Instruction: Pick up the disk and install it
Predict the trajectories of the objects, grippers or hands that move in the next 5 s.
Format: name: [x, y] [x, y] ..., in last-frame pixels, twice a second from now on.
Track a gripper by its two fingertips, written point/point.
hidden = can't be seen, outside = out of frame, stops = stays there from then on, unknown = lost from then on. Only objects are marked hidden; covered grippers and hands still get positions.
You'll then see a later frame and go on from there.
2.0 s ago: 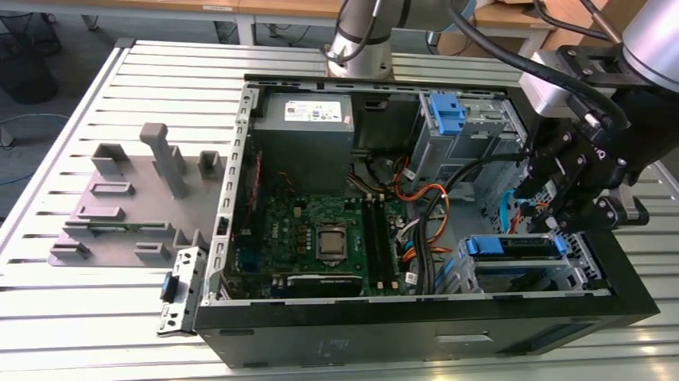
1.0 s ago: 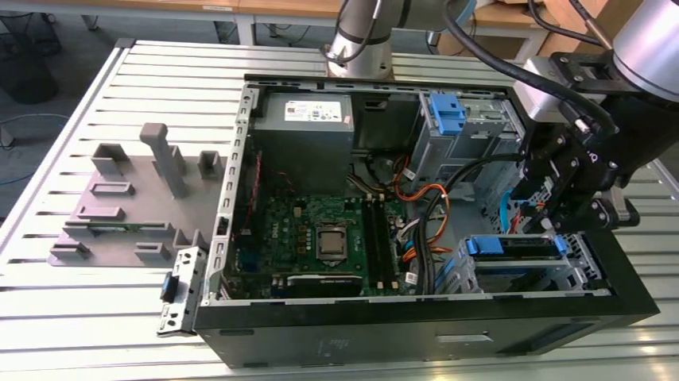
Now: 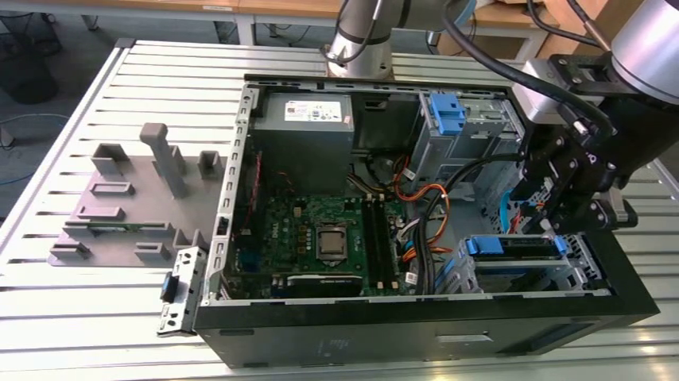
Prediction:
gripper: [523, 198]/[538, 230] [525, 199]/[540, 231] [528, 199]/[543, 231] [529, 200]/[544, 232] [529, 203]/[544, 235] [529, 205]/[545, 238] [529, 205]/[545, 238] [529, 205]/[545, 238] [530, 209]/[543, 235] [533, 217]/[538, 227] [535, 219]/[537, 225]

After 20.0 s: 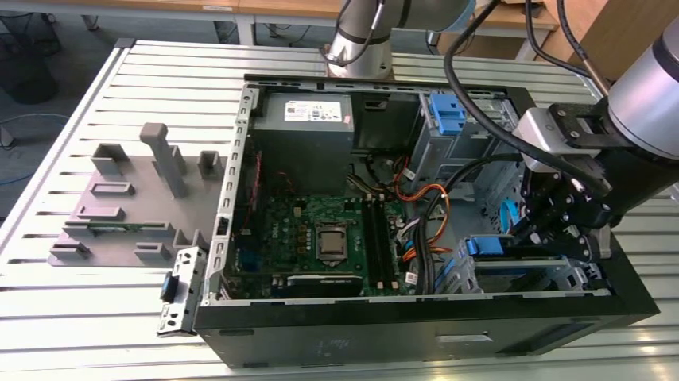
gripper: [529, 236]/[531, 241] [529, 236]/[531, 241] [527, 233]/[532, 245] [529, 231]/[534, 243] [532, 227]/[538, 238] [534, 224]/[540, 236] [539, 224]/[545, 236] [545, 223]/[550, 235] stops

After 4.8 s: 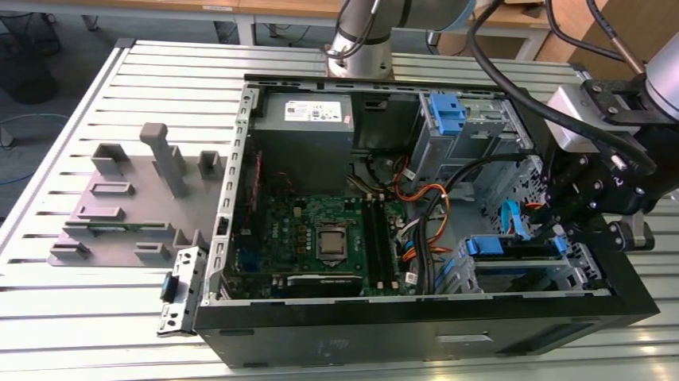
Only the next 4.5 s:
gripper: [546, 222]/[552, 233] [547, 221]/[553, 233] [547, 221]/[553, 233] [545, 217]/[551, 229] [543, 212]/[548, 223] [543, 207]/[548, 219] [545, 204]/[550, 215] [550, 203]/[556, 214] [555, 202]/[561, 213] [559, 200]/[565, 211]

